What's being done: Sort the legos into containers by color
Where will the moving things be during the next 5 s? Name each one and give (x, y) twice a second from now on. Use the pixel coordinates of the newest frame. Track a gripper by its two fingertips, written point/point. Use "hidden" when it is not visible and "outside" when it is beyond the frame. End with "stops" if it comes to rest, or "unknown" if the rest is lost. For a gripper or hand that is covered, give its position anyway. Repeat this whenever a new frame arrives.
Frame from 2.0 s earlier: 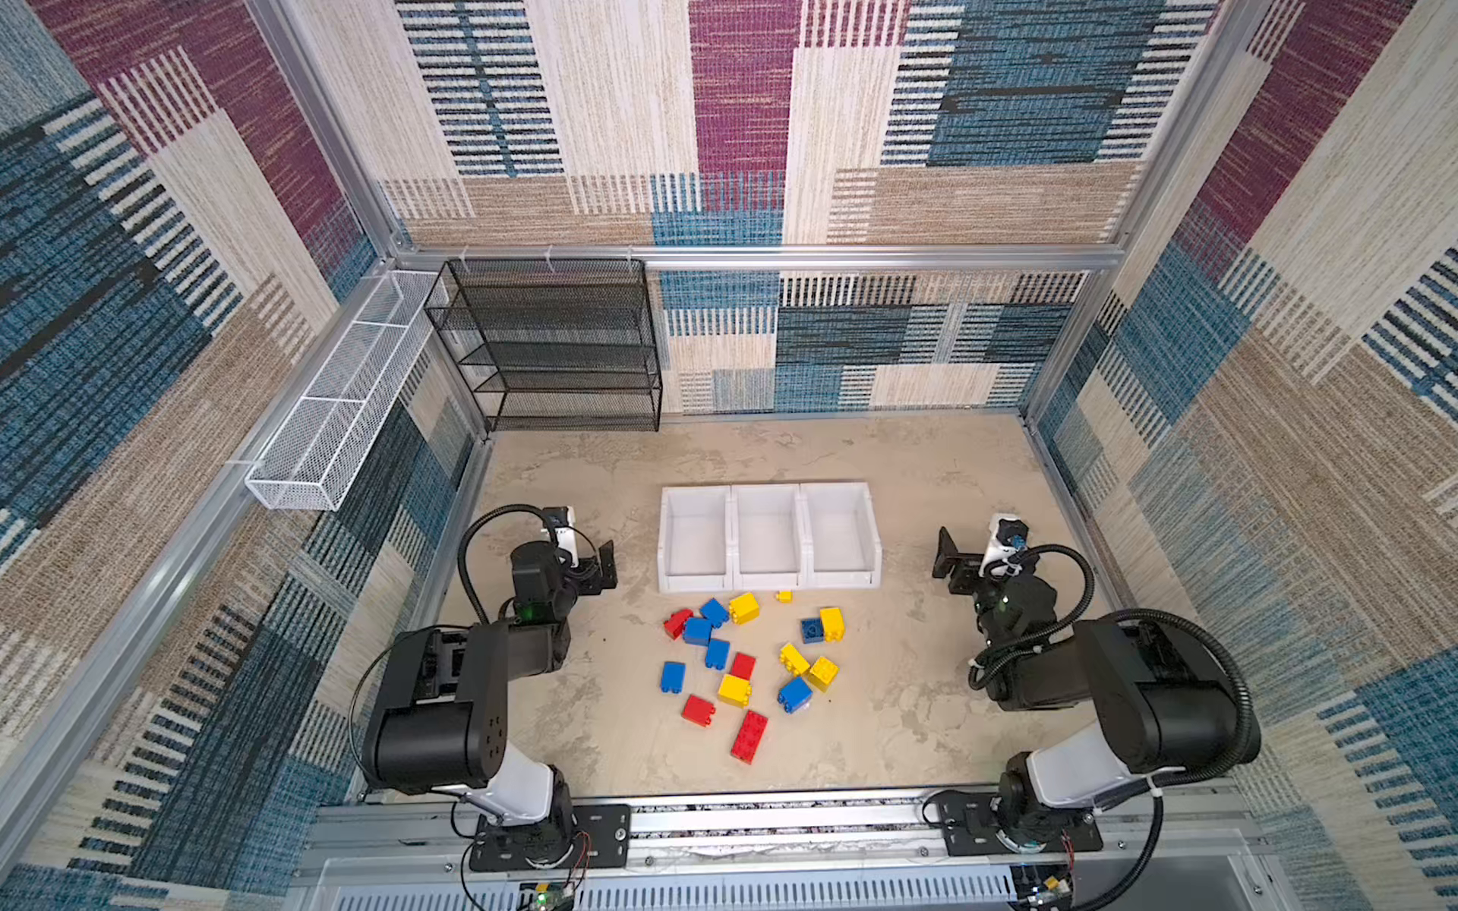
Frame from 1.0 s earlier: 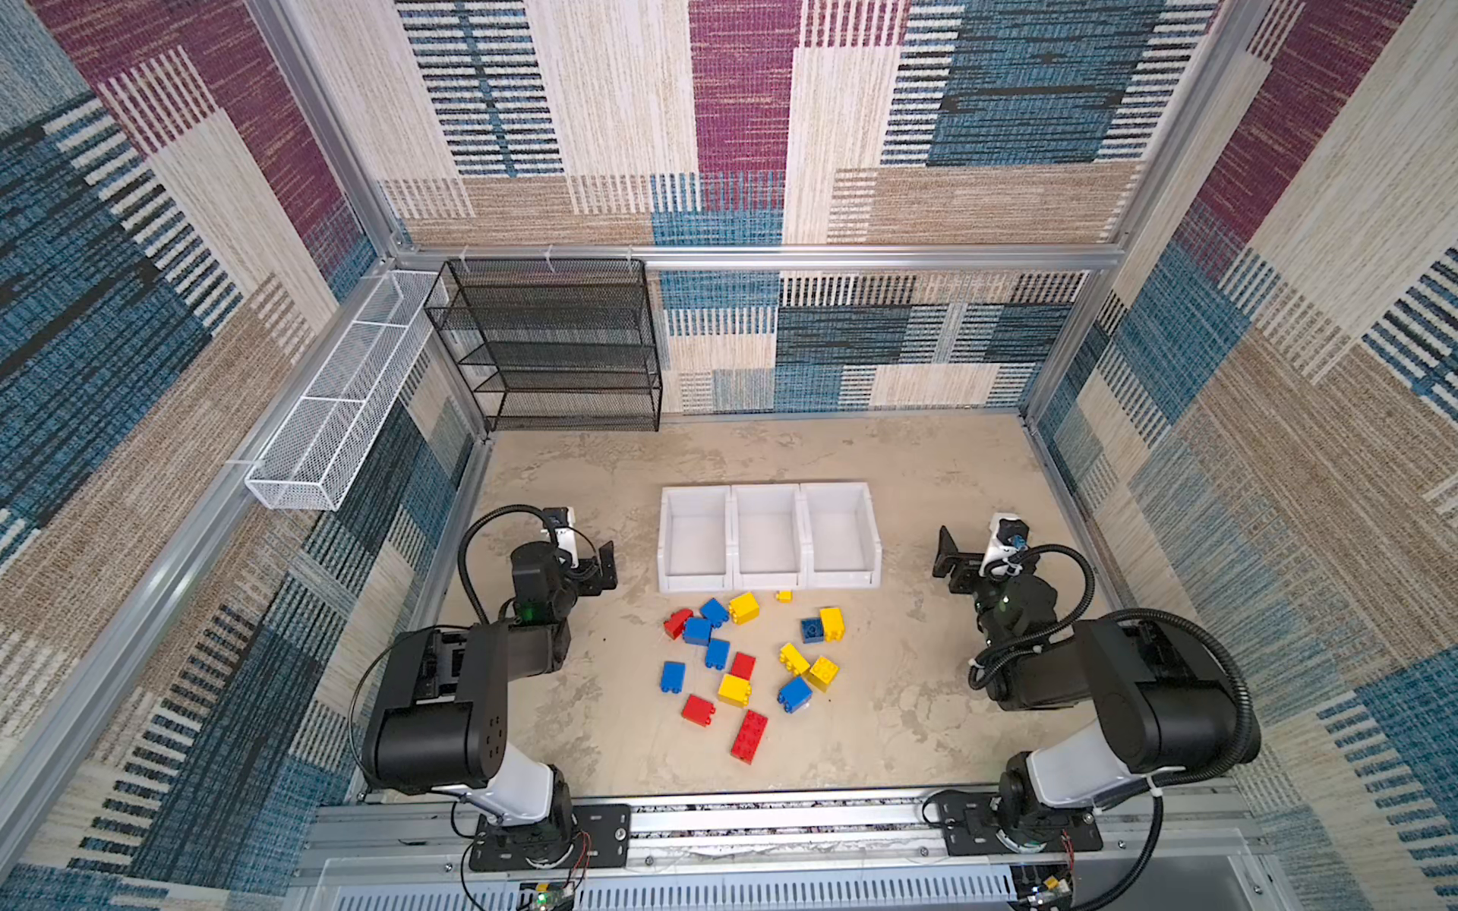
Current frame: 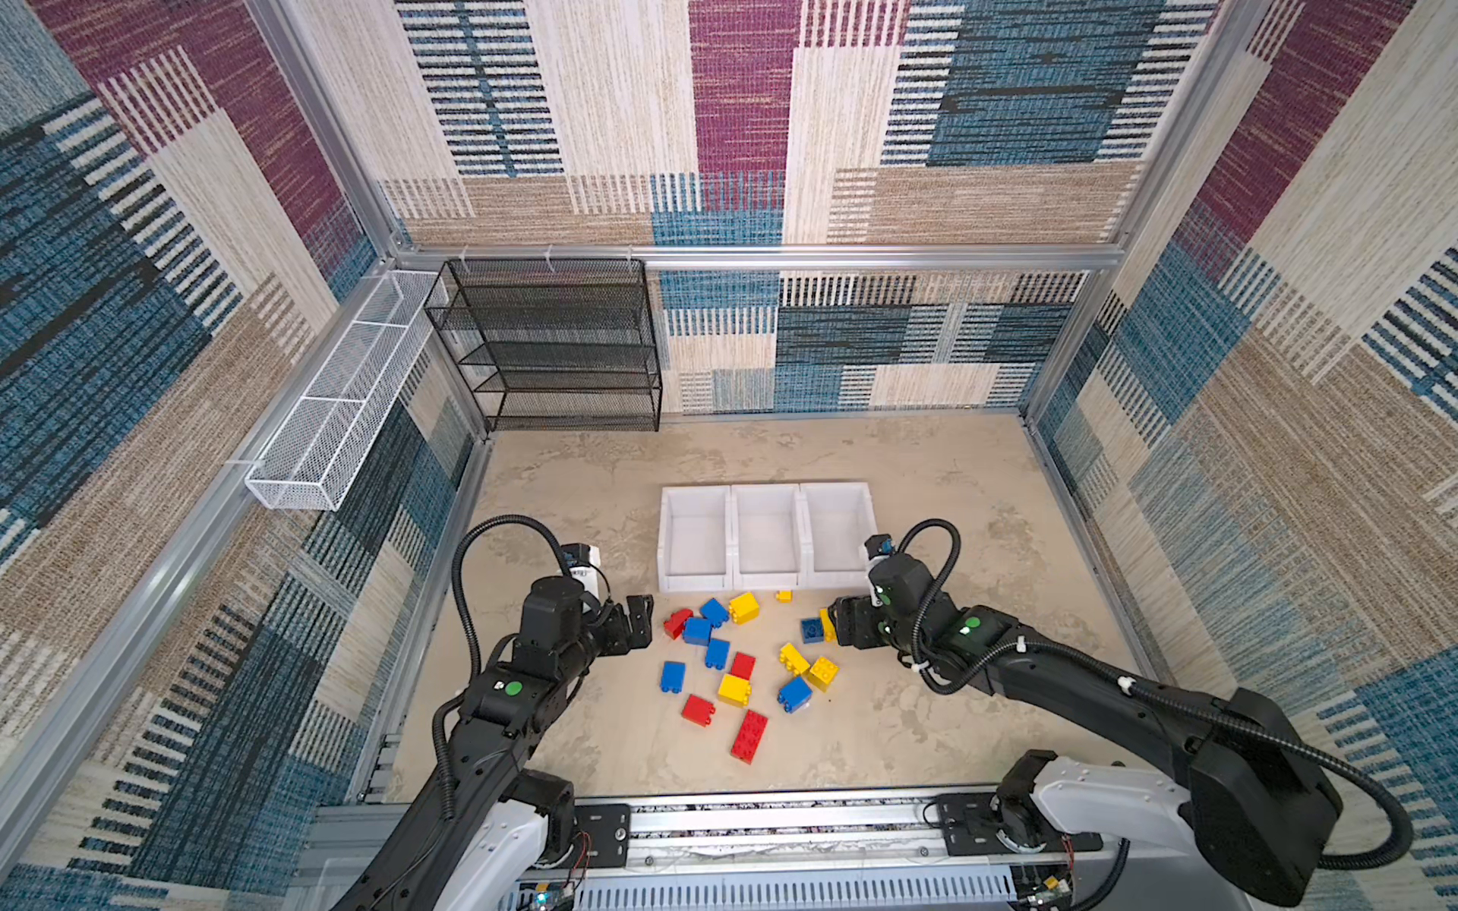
yellow lego brick: (831, 622) hidden hidden hidden hidden hidden hidden (831, 556) stops
robot's left gripper: (593, 605)/(650, 599) (605, 613)/(660, 608) (608, 616)/(663, 610) (612, 618)/(666, 612) (615, 620)/(668, 615) (624, 625)/(675, 622) (639, 637)/(686, 638) (663, 650)/(707, 654) (681, 637)/(721, 640) (685, 633)/(717, 637) (690, 628)/(715, 632)
robot's right gripper: (830, 612)/(875, 607) (818, 623)/(846, 620) (828, 620)/(845, 619) (828, 581)/(846, 579) (829, 537)/(846, 535) (822, 547)/(841, 546) (820, 532)/(852, 529) (835, 542)/(870, 541) (839, 544)/(874, 543) stops

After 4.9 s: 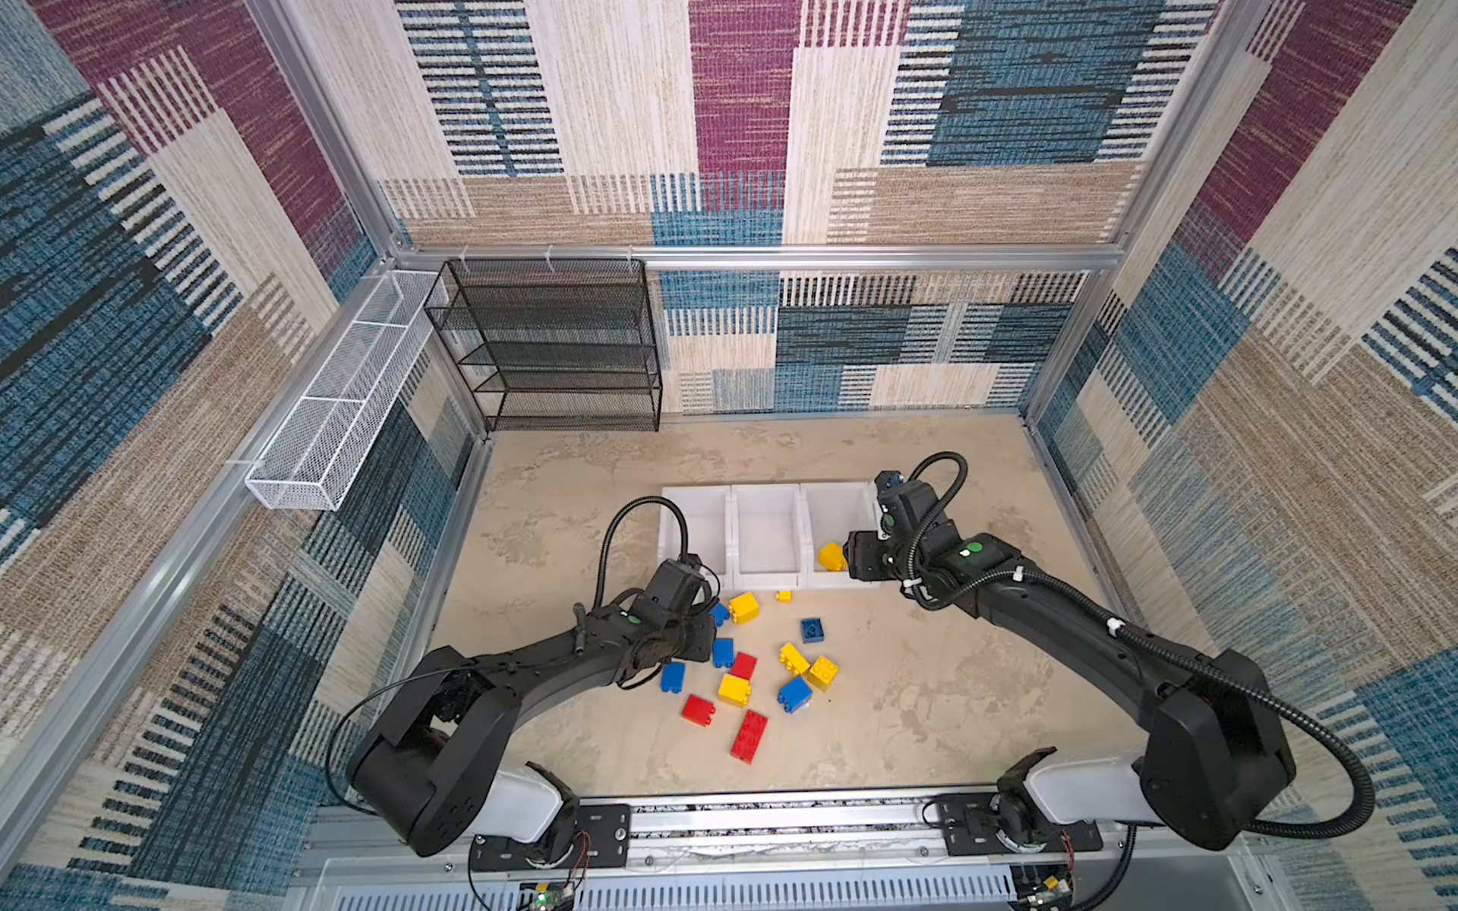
robot's left gripper: (690, 631)/(714, 635) (715, 576)/(739, 580) (760, 532)/(783, 537) (765, 540)/(787, 547) (760, 527)/(789, 536) (673, 567)/(708, 573) (652, 604)/(691, 608) (668, 622)/(702, 626) (675, 627)/(695, 630) (675, 625)/(688, 626) (683, 550)/(695, 550)

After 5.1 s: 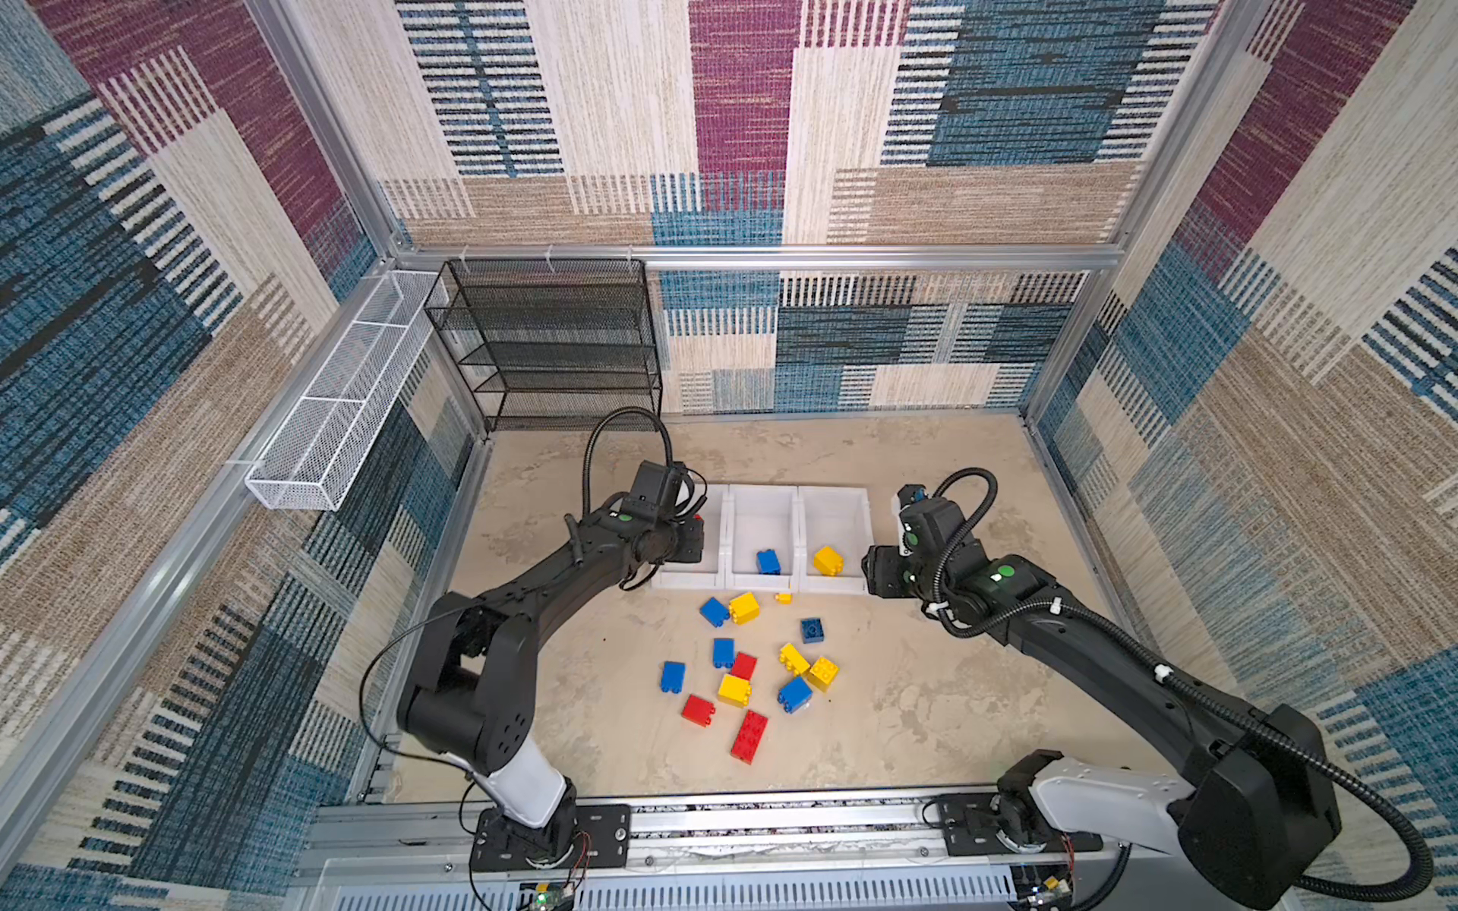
square blue lego brick: (811, 631) (811, 631) (811, 631) (811, 631) (811, 631) hidden hidden hidden (747, 533) stops
robot's left gripper: (687, 541)/(700, 541) (689, 536)/(713, 539) (661, 544)/(702, 545) (642, 587)/(692, 585) (646, 604)/(695, 600) (648, 611)/(696, 608) (648, 616)/(695, 611) (645, 621)/(692, 615) (645, 632)/(691, 626) (672, 651)/(714, 651) (707, 669)/(748, 677)
robot's right gripper: (863, 564)/(899, 564) (867, 564)/(904, 565) (868, 567)/(904, 568) (848, 596)/(883, 594) (816, 617)/(850, 614) (796, 633)/(825, 629) (796, 620)/(814, 618) (756, 528)/(772, 525) (752, 531)/(780, 525) (767, 539)/(797, 533) (821, 556)/(854, 555)

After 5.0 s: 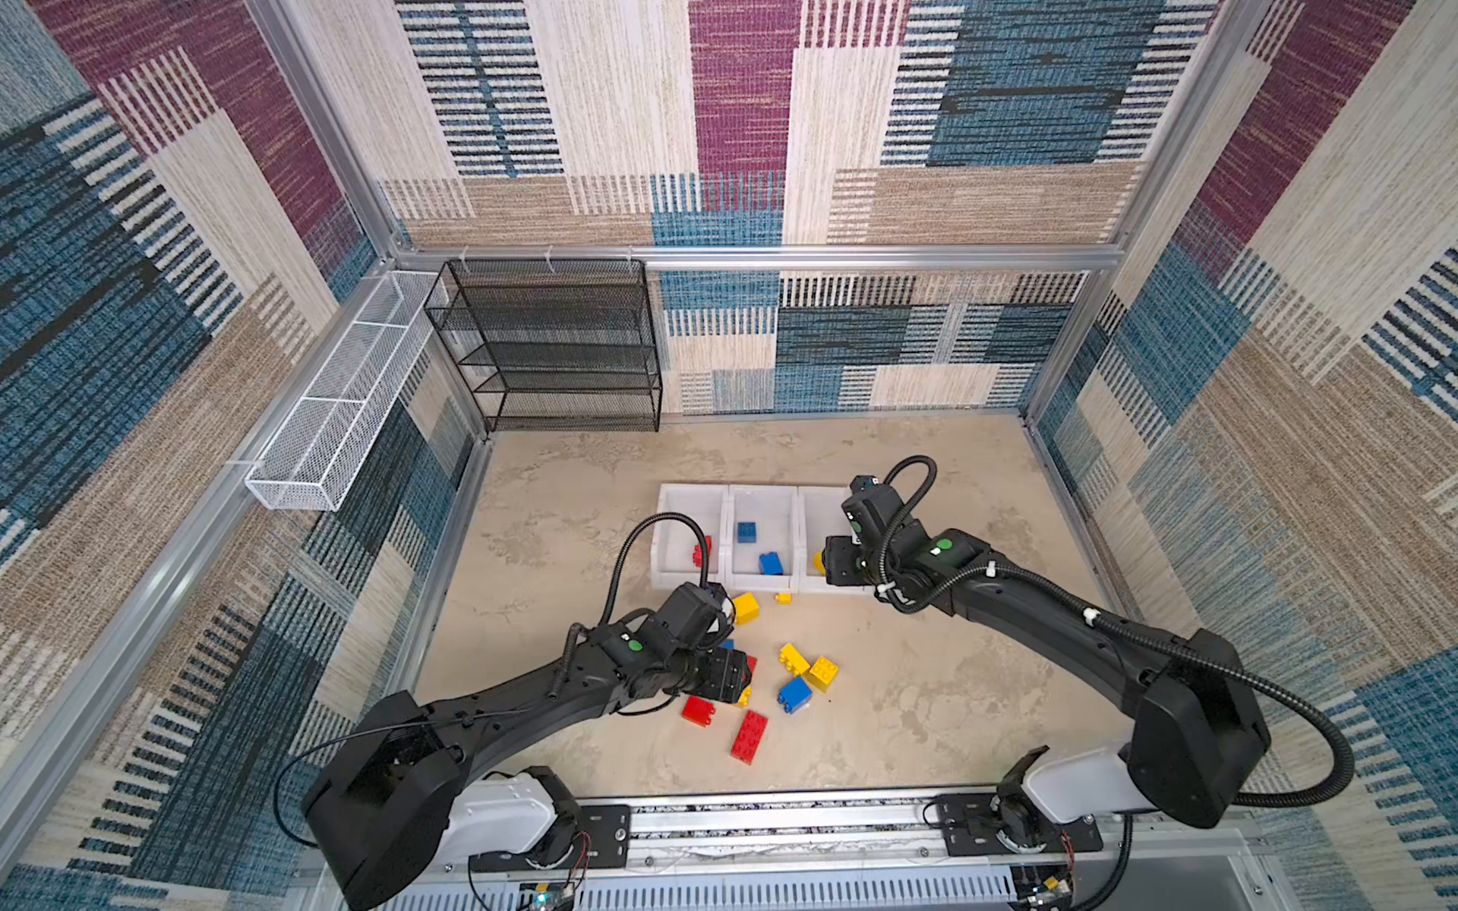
yellow lego brick: (734, 690) hidden hidden hidden hidden hidden (827, 524) stops
robot's left gripper: (709, 670)/(750, 679) (728, 680)/(762, 693) (736, 683)/(759, 693) (785, 564)/(809, 573) (829, 514)/(852, 522) (817, 512)/(852, 525) (731, 560)/(770, 571) (664, 586)/(706, 588) (654, 600)/(696, 600) (650, 608)/(692, 607) (648, 610)/(690, 608)
robot's right gripper: (824, 556)/(857, 556) (837, 561)/(871, 563) (848, 561)/(882, 564) (880, 555)/(915, 560) (897, 567)/(933, 573) (900, 573)/(938, 579) (893, 599)/(928, 604) (825, 613)/(859, 610) (778, 648)/(805, 639) (781, 657)/(796, 651) (794, 594)/(807, 590)

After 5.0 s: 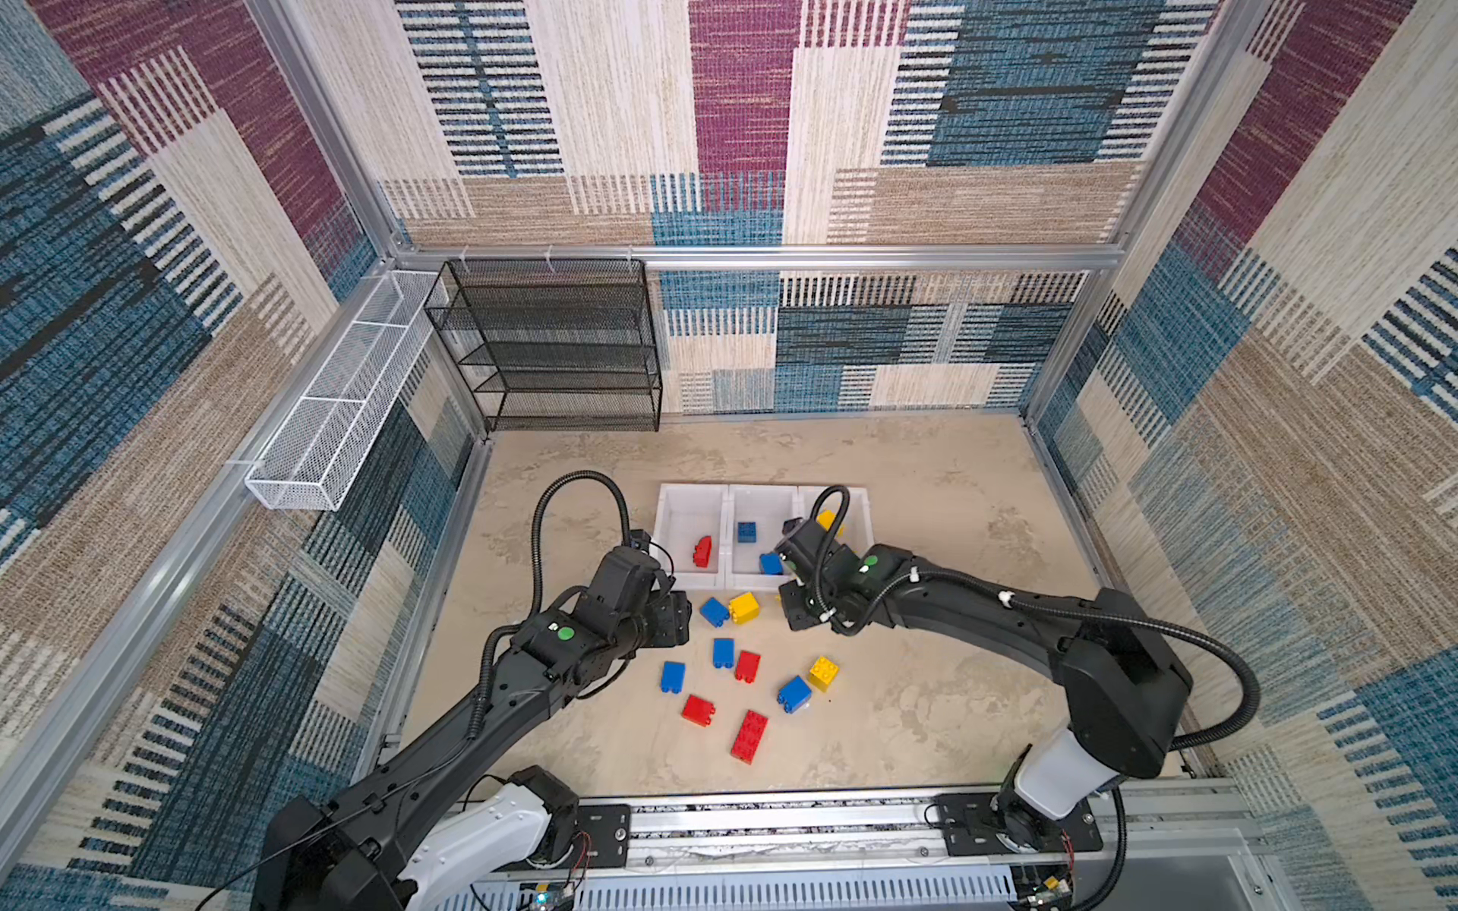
blue lego brick: (672, 676) (672, 676) (672, 676) (672, 676) hidden hidden hidden hidden hidden (750, 547) (750, 547)
robot's left gripper: (648, 610)/(690, 608) (652, 620)/(694, 618) (655, 629)/(696, 625) (646, 653)/(688, 648) (650, 678)/(688, 675) (667, 678)/(688, 678) (701, 630)/(718, 631) (759, 533)/(774, 536) (750, 533)/(778, 541) (732, 539)/(762, 547) (675, 586)/(709, 592)
robot's right gripper: (791, 605)/(804, 601) (841, 526)/(855, 524) (834, 524)/(864, 521) (847, 539)/(879, 538) (859, 559)/(891, 560) (863, 560)/(894, 562) (870, 562)/(902, 565) (880, 565)/(911, 569) (886, 579)/(920, 584) (887, 583)/(920, 588) (836, 648)/(872, 646)

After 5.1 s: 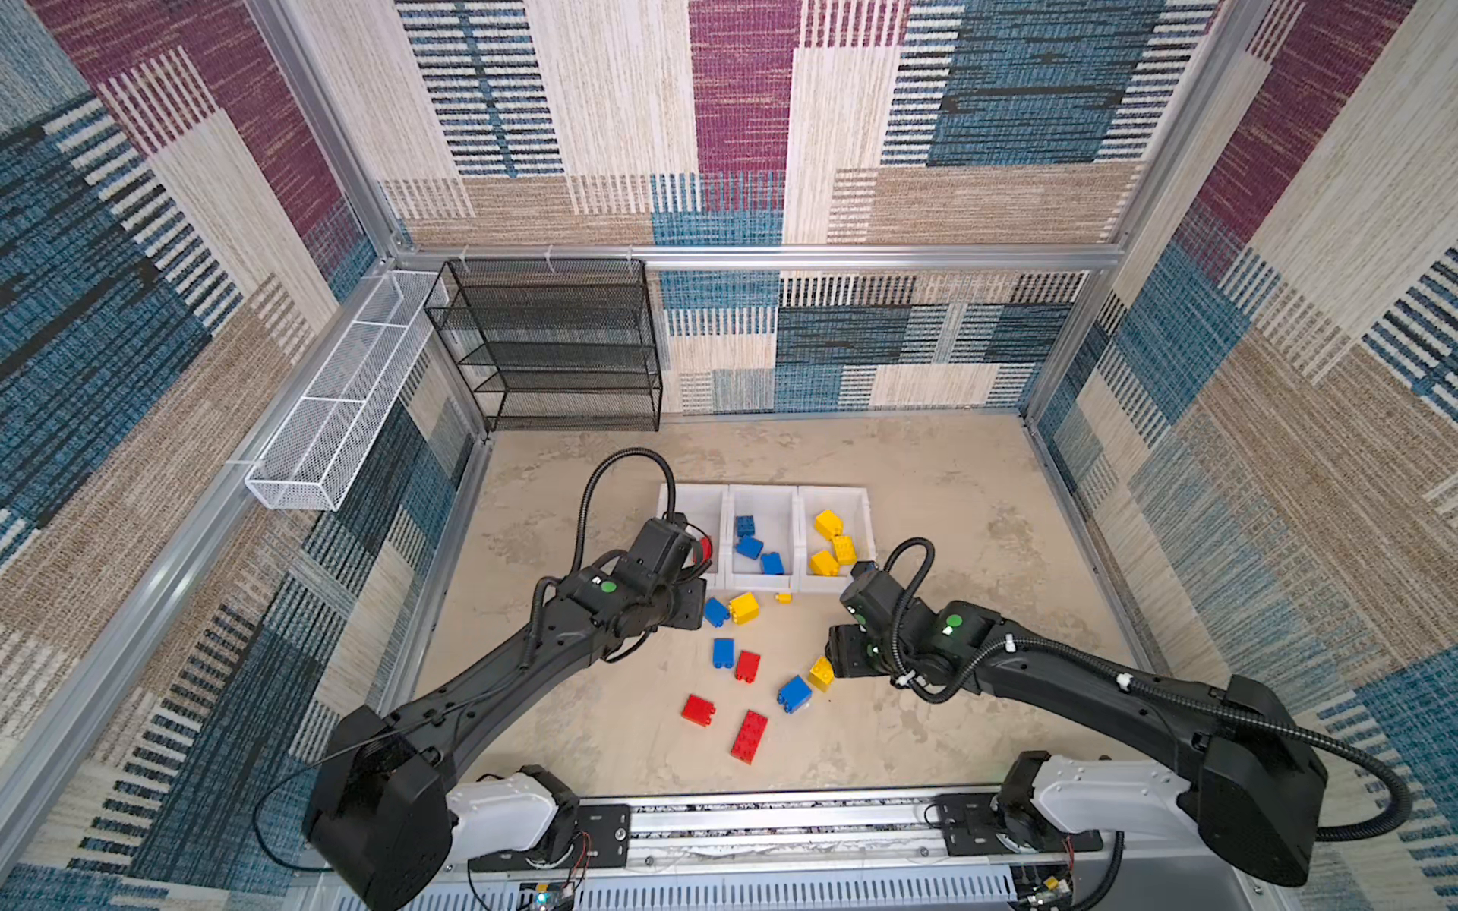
yellow lego brick: (820, 672) (822, 674) hidden hidden hidden (816, 533) stops
robot's left gripper: (668, 595)/(703, 599) (662, 604)/(698, 608) (661, 613)/(696, 616) (659, 614)/(694, 617) (656, 623)/(691, 625) (660, 633)/(695, 634) (671, 640)/(706, 641) (700, 649)/(735, 652) (713, 648)/(737, 651) (723, 636)/(740, 637) (753, 540)/(769, 542)
robot's right gripper: (827, 652)/(866, 650) (807, 659)/(847, 656) (828, 674)/(857, 673) (831, 623)/(850, 623) (832, 514)/(850, 514) (818, 515)/(857, 514) (842, 542)/(883, 543) (862, 587)/(903, 591) (867, 591)/(908, 596) stops

